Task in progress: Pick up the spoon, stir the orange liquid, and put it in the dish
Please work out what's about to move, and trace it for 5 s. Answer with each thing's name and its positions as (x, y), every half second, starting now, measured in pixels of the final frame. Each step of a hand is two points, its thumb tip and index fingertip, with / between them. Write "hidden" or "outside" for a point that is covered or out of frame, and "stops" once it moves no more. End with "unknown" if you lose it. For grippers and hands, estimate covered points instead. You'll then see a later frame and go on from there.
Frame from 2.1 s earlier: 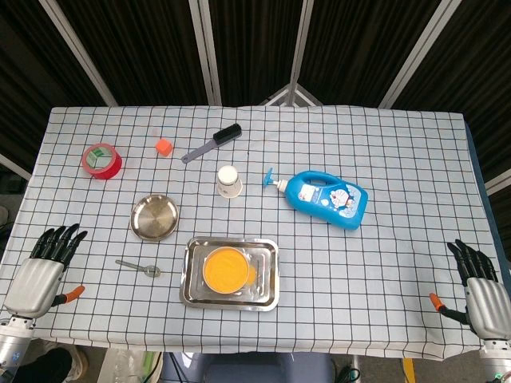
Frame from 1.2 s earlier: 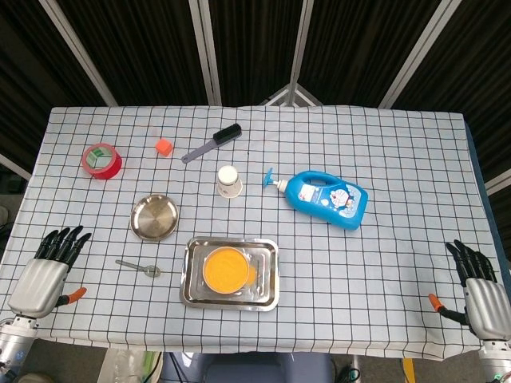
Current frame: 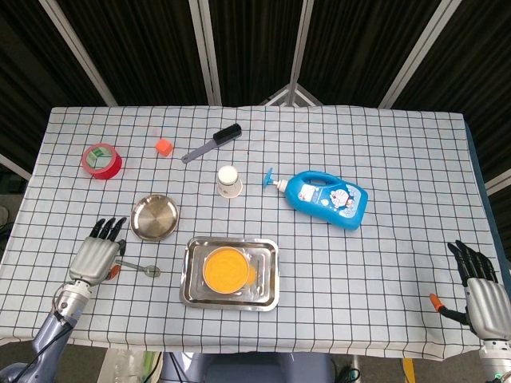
metal spoon: (140, 268) (140, 268) (140, 268) (140, 268) (142, 268) (164, 261) (196, 253) (210, 261) stops
left robot hand: (118, 266)/(122, 254) (123, 269)/(127, 257) (127, 268)/(130, 259) (129, 268)/(132, 262) (131, 267)/(133, 261) (153, 259)/(156, 253) (185, 251)/(188, 244) (200, 259)/(204, 253) (200, 260)/(204, 252) (177, 262)/(193, 222) (181, 271)/(192, 246)

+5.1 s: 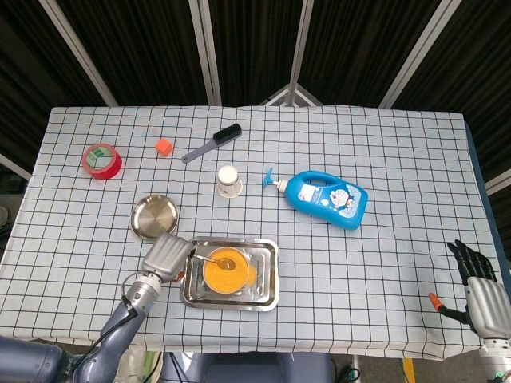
left robot hand: (184, 273)/(192, 254) (196, 263)/(201, 254) (197, 260)/(200, 254) (197, 259)/(200, 254) (198, 260)/(202, 255) (200, 258)/(204, 252) (203, 252)/(208, 248) (208, 244)/(213, 240) (214, 244)/(219, 240) (217, 249)/(222, 245) (219, 255)/(224, 251)

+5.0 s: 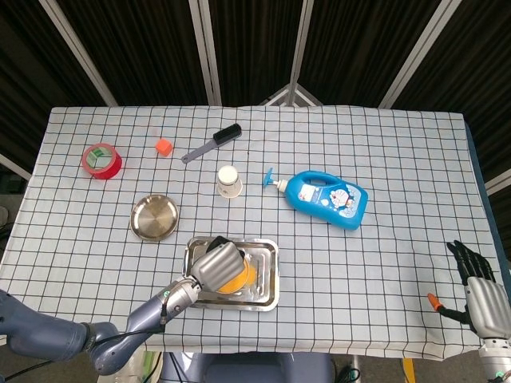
left robot hand: (219, 255)/(224, 251) (214, 247)/(219, 243) (214, 244)/(219, 240) (218, 250)/(224, 246) (219, 255)/(225, 251) (216, 255)/(222, 251) (214, 253)/(220, 248) (213, 249)/(220, 244) (219, 249)/(227, 248) (223, 249)/(231, 251) (223, 252)/(230, 252)

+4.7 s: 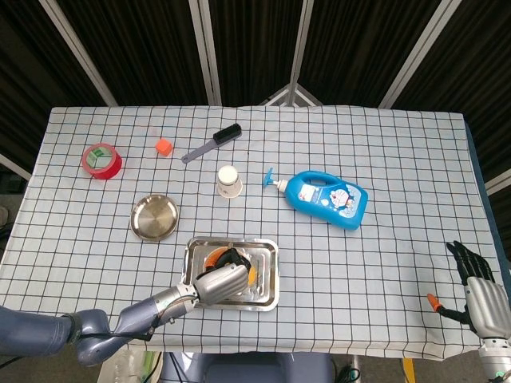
metal spoon: (230, 259) hidden hidden hidden (220, 251) hidden hidden hidden hidden hidden hidden
left robot hand: (224, 249)/(232, 251) (222, 254)/(229, 254) (221, 257)/(228, 254) (217, 250)/(224, 248) (214, 244)/(221, 240) (217, 247)/(223, 242) (220, 253)/(226, 248) (217, 254)/(224, 249) (217, 252)/(224, 247) (214, 246)/(220, 241) (211, 241)/(217, 236)

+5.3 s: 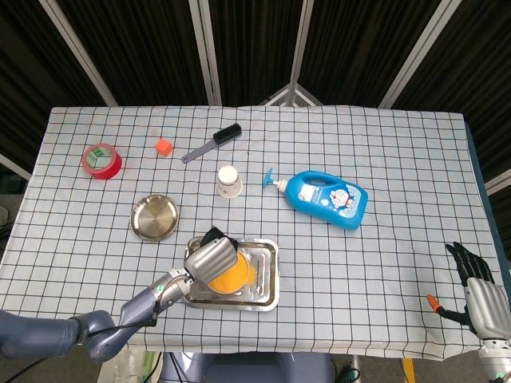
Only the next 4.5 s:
metal spoon: (218, 247) hidden hidden (219, 249) (223, 253) (219, 249) (191, 229) (153, 217) (142, 220) (143, 220)
left robot hand: (210, 239)/(216, 235) (215, 247)/(221, 242) (215, 251)/(222, 247) (211, 246)/(218, 241) (216, 245)/(224, 244) (212, 242)/(218, 239) (179, 225)/(184, 220) (139, 216)/(143, 210) (128, 219)/(131, 213) (123, 220)/(128, 212)

